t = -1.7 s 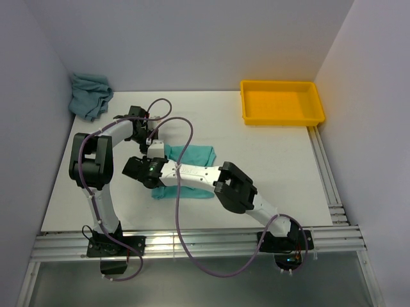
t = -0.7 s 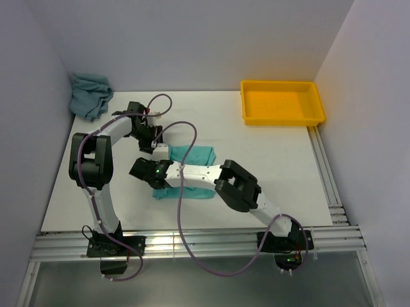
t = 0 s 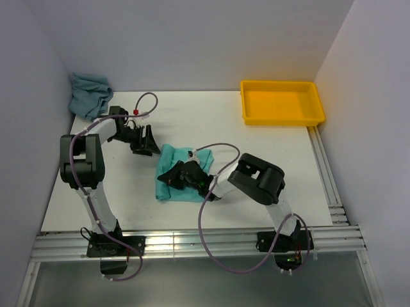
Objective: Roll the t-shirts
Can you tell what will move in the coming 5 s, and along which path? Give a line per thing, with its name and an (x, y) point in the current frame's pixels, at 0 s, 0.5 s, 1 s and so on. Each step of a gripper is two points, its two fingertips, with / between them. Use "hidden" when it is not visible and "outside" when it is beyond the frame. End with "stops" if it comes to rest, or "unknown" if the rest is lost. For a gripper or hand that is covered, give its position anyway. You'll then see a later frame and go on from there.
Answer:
robot's left gripper: (153, 154)/(160, 152) (161, 161)/(167, 158) (165, 160)/(165, 160) (157, 157)/(157, 157) (157, 157)/(157, 157) (155, 156)/(160, 155) (155, 139)/(164, 138) (151, 151)/(158, 149) (157, 163)/(162, 160) (162, 160)/(163, 160) (162, 162)/(163, 162)
robot's right gripper: (159, 178)/(160, 179) (159, 180)/(159, 181) (158, 177)/(161, 180) (148, 176)/(156, 179) (148, 177)/(157, 177) (150, 180)/(160, 180) (157, 183)/(159, 183) (160, 184)/(162, 185) (158, 184)/(160, 185) (158, 184)/(166, 187) (162, 190)/(165, 190)

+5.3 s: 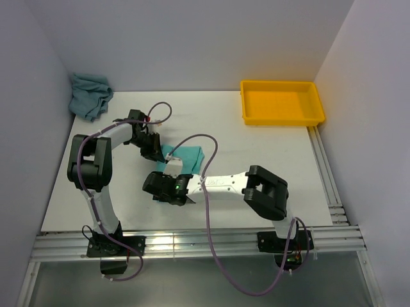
robot's left gripper: (163, 161)/(164, 161) (163, 160)/(164, 160) (163, 159)/(164, 159) (163, 159)/(164, 159) (162, 159)/(164, 159) (160, 152)/(167, 151) (154, 148)/(161, 147) (164, 165)/(170, 164) (170, 166)/(171, 166) (162, 160)/(162, 160) (162, 159)/(162, 159)
robot's right gripper: (158, 192)/(167, 193) (149, 177)/(157, 177) (154, 179)/(164, 178) (155, 185)/(166, 184) (158, 187)/(166, 186) (163, 188)/(165, 189) (167, 189)/(168, 190) (166, 190)/(167, 191) (164, 187)/(167, 191) (150, 180)/(160, 183) (157, 177)/(168, 177)

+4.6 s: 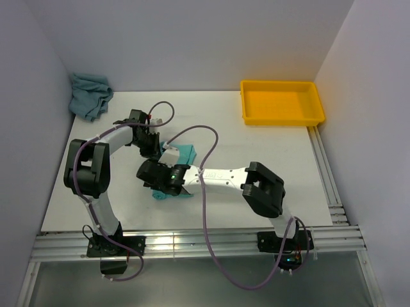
robot's left gripper: (162, 160)/(162, 160) (162, 159)/(162, 159) (162, 159)/(162, 159) (162, 159)/(162, 159) (158, 147)/(166, 146) (163, 159)/(169, 157) (168, 162)/(173, 159) (171, 159)/(171, 159) (164, 155)/(164, 155) stops
robot's right gripper: (149, 179)/(160, 182) (157, 176)/(168, 176) (154, 171)/(166, 171) (161, 173)/(164, 173) (169, 173)/(172, 174) (172, 174)/(174, 176) (172, 175)/(173, 177) (169, 172)/(173, 176) (164, 172)/(172, 175) (158, 170)/(166, 171) (158, 175)/(169, 176)

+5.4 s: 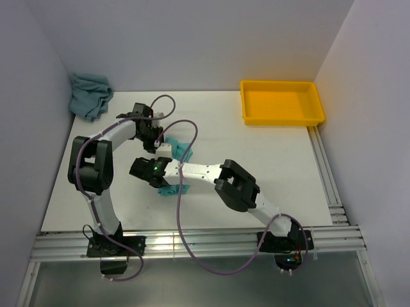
robot's left gripper: (164, 155)/(167, 154) (164, 151)/(173, 150) (164, 153)/(172, 152) (174, 164)/(178, 163) (169, 160)/(171, 160) (168, 159)/(170, 159) (166, 158)/(173, 157) (163, 148)/(171, 147) (164, 162)/(171, 162) stops
robot's right gripper: (162, 179)/(171, 179) (170, 181)/(172, 181) (174, 180)/(175, 181) (172, 180)/(173, 181) (165, 172)/(174, 176) (162, 176)/(171, 177) (167, 182)/(174, 183) (173, 184)/(177, 185) (170, 183)/(174, 185) (166, 180)/(177, 183) (170, 168)/(182, 172)

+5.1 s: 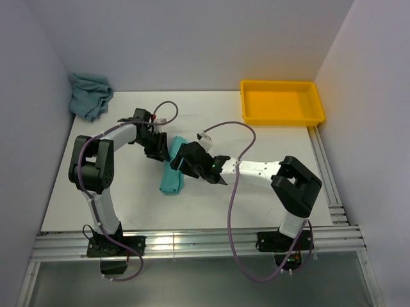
turquoise t-shirt: (174, 166) (174, 166) (174, 166) (175, 165) (175, 165) (175, 165) (183, 163) (233, 115) (268, 98) (282, 93) (278, 94)
robot's left gripper: (164, 160)/(170, 160) (165, 159)/(170, 159) (165, 160)/(171, 159) (166, 160)/(171, 159) (166, 160)/(171, 159) (166, 157)/(174, 156) (159, 130)/(168, 129) (149, 128)/(157, 127) (149, 131)/(157, 129) (152, 133)/(159, 131) (154, 133)/(161, 131)
robot's right gripper: (172, 164)/(185, 169) (172, 164)/(187, 169) (170, 165)/(185, 169) (169, 164)/(184, 169) (169, 162)/(182, 167) (176, 165)/(177, 166) (182, 163)/(184, 164) (229, 114)/(230, 115) (280, 84)/(281, 86) (279, 96)/(279, 98) (276, 93)/(276, 96)

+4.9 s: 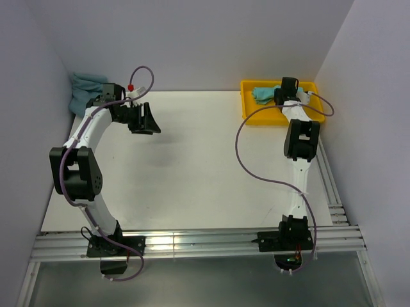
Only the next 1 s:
robot's right gripper: (277, 93)/(277, 95) (276, 86)/(275, 98) (280, 83)/(280, 100)

